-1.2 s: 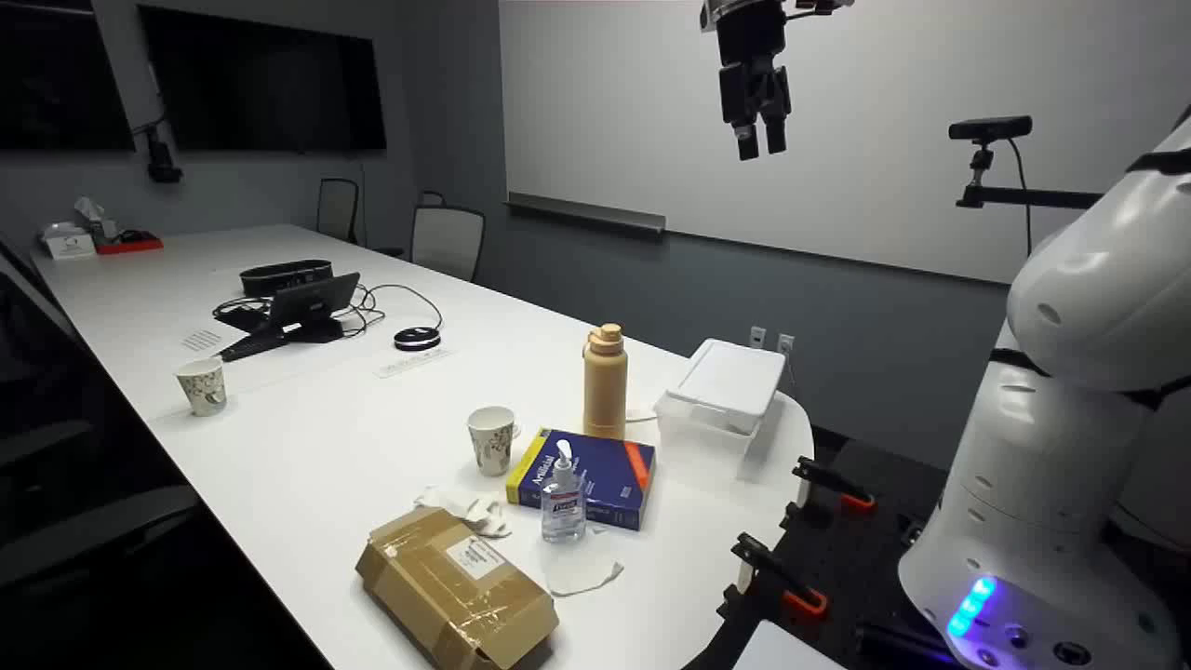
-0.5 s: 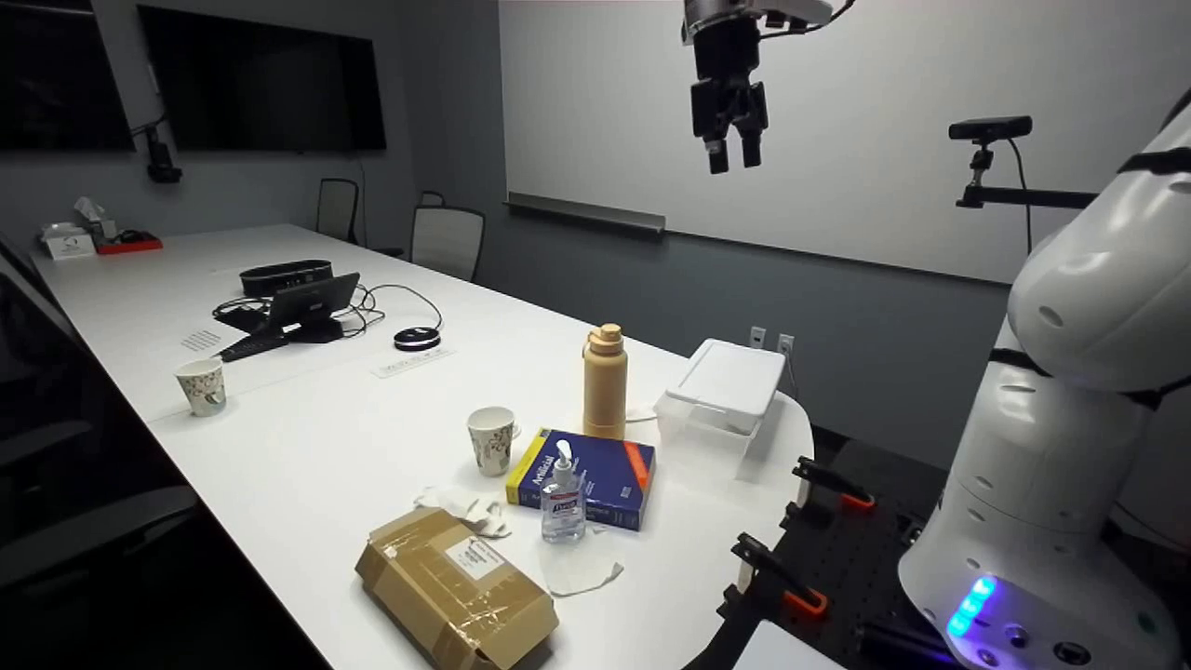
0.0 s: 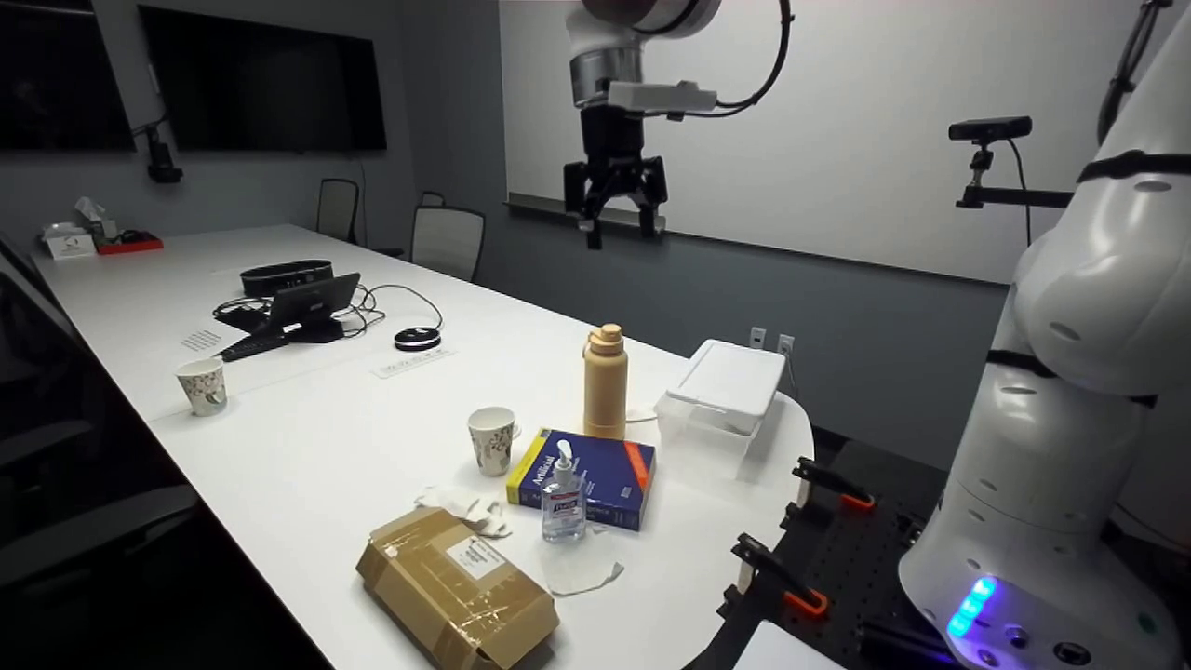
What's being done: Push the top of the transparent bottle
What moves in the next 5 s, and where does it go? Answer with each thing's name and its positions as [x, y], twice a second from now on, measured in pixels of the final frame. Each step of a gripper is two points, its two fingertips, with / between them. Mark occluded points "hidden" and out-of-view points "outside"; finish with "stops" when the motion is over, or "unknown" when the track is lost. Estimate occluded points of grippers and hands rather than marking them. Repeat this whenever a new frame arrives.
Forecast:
gripper: [642, 240]/[594, 250] [611, 315]/[554, 325] [612, 377]/[563, 385] [596, 411]/[581, 414] [583, 427]/[582, 427] [571, 432]/[570, 432] [565, 438]/[565, 439] stops

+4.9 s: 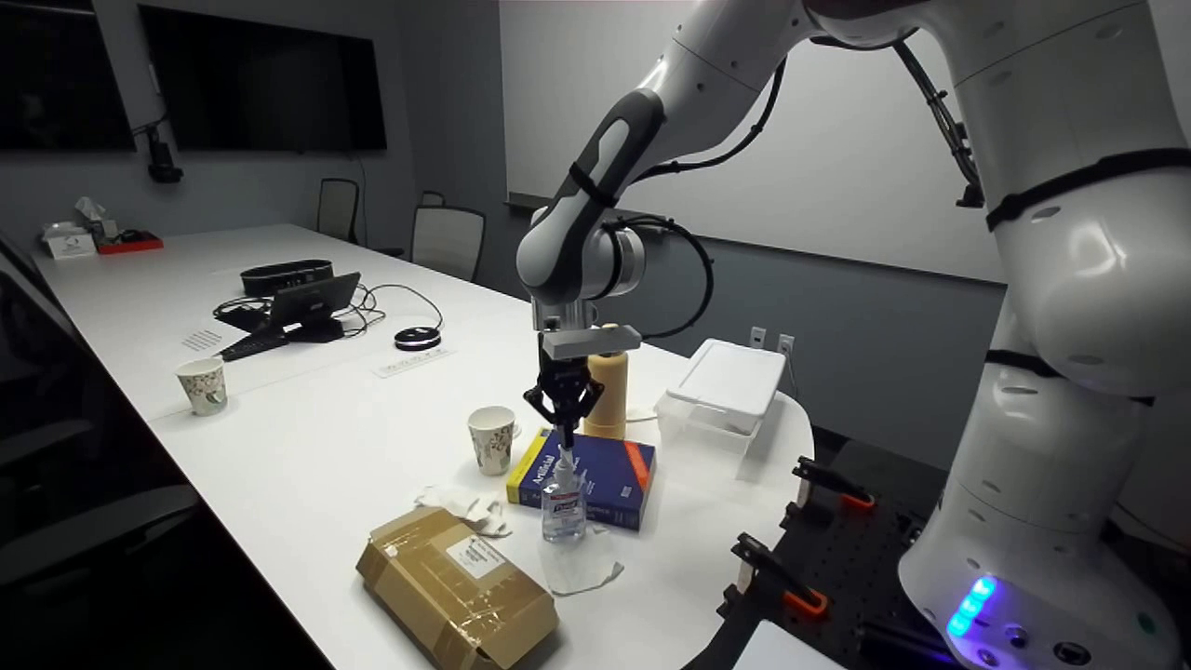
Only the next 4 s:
gripper: [567, 445]/[567, 445] [568, 446]/[567, 446] [568, 447]/[568, 447] [568, 447]/[568, 447] [568, 447]/[568, 447] [567, 444]/[566, 444] [559, 423]/[559, 423] [562, 362]/[543, 366] [594, 313]/[542, 323]

